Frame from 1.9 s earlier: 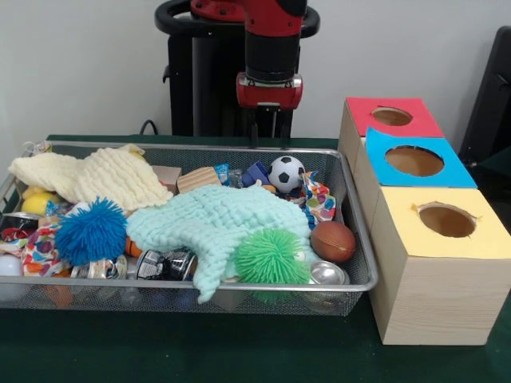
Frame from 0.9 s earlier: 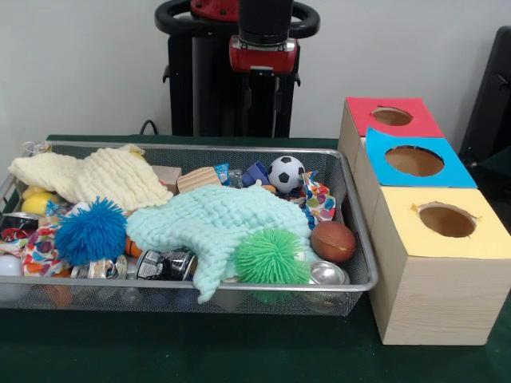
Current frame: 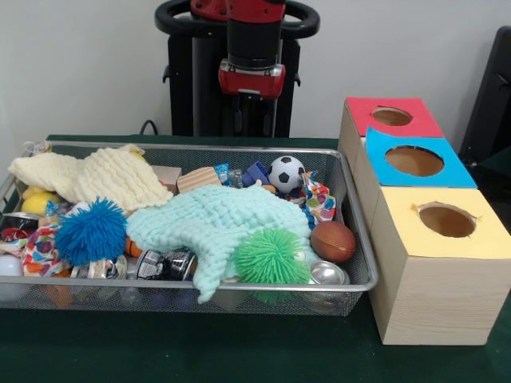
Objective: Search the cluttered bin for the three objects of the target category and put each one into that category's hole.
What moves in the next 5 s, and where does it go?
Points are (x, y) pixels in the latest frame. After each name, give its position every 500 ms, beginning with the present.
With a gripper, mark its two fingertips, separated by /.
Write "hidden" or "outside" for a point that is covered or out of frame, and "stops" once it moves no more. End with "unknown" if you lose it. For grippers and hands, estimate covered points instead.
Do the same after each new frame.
gripper: (262, 130)/(239, 128) (262, 134)/(239, 131) (260, 143)/(238, 139) (259, 144)/(238, 139) (259, 144)/(238, 139) (258, 143)/(238, 137) (231, 137)/(213, 127) (221, 117)/(203, 106) (212, 108)/(194, 98) (150, 133)/(133, 122) (128, 160)/(112, 148)

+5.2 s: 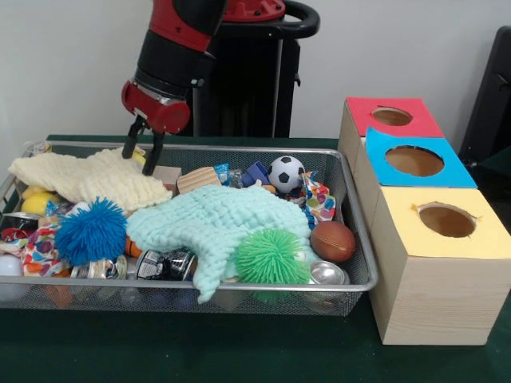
striped wooden block: (199, 182) (199, 182) (199, 182) (199, 182) (199, 182) (199, 182) (199, 182) (197, 185) (193, 190) (194, 197) hidden
gripper: (142, 168)/(127, 156) (167, 170)/(151, 159) (188, 164)/(171, 152) (196, 164)/(179, 153) (202, 172)/(186, 160) (206, 177)/(189, 165) (210, 180)/(194, 167) (201, 183)/(187, 171) (194, 191)/(181, 179) (194, 196)/(184, 186) (201, 196)/(201, 196)

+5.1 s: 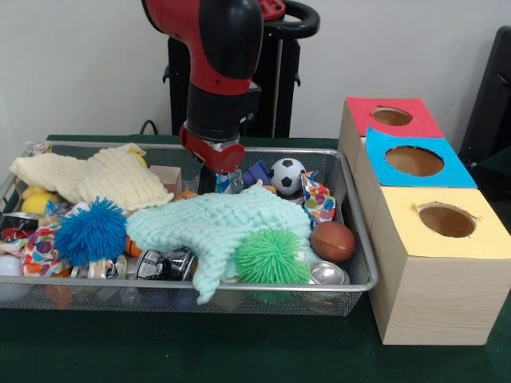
clear plastic bottle with blue label: (216, 181) (216, 181) (216, 181) (217, 181) (217, 181) (216, 182) (212, 181) (206, 180) stops
gripper: (202, 196)/(202, 196) (203, 194)/(200, 191) (213, 196)/(198, 184) (216, 196)/(200, 184) (222, 187)/(206, 175) (240, 173)/(223, 162) (233, 177)/(217, 165) (226, 181)/(211, 169) (218, 180)/(216, 179) (218, 185)/(218, 185) (220, 181)/(220, 181)

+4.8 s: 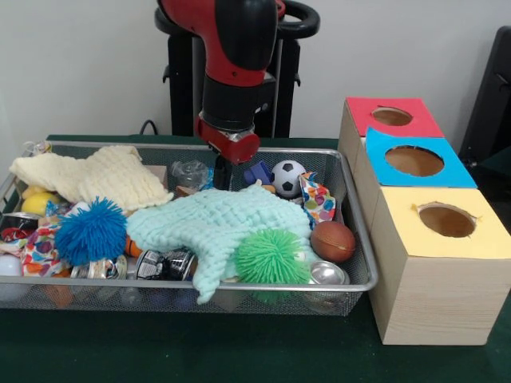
gripper: (218, 185)/(218, 185) (229, 169)/(229, 169) (226, 153)/(226, 153) (213, 156)/(199, 143) (212, 156)/(198, 144) (213, 156)/(198, 144) (213, 155)/(198, 144) (214, 155)/(199, 144) (214, 155)/(199, 143) (216, 154)/(201, 143) (230, 138)/(215, 127)

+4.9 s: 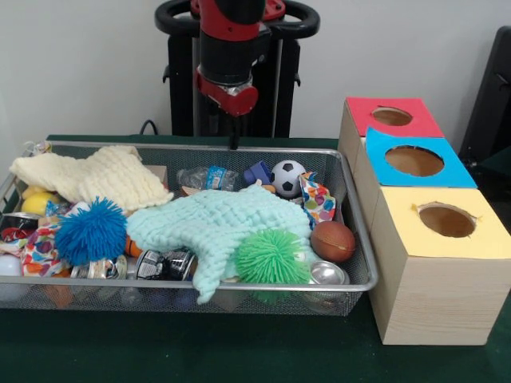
gripper: (228, 141)/(213, 129) (222, 126)/(206, 115) (181, 145)/(168, 134) (179, 163)/(165, 152) (194, 170)/(179, 158) (204, 180)/(189, 169) (200, 189)/(185, 178) (192, 188)/(184, 182) (186, 187)/(186, 187) (200, 184)/(192, 178) (217, 185)/(202, 174)

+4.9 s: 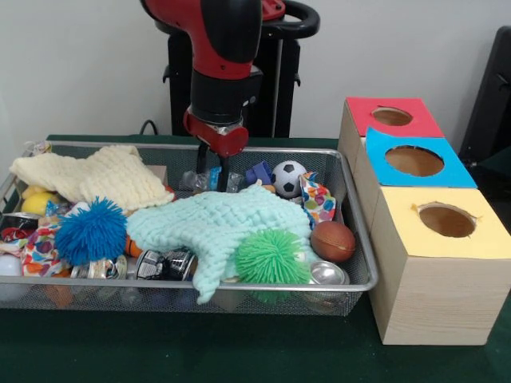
clear plastic bottle with blue label: (212, 180) (212, 181) (212, 181) (212, 180) (212, 180) (212, 180) (213, 182) (213, 183) (205, 184) stops
gripper: (216, 185)/(200, 174) (214, 186)/(199, 174) (197, 183)/(185, 169) (198, 178)/(187, 164) (194, 180)/(185, 165) (194, 181)/(187, 166) (209, 184)/(201, 169) (210, 188)/(203, 172) (193, 197)/(186, 181) stops

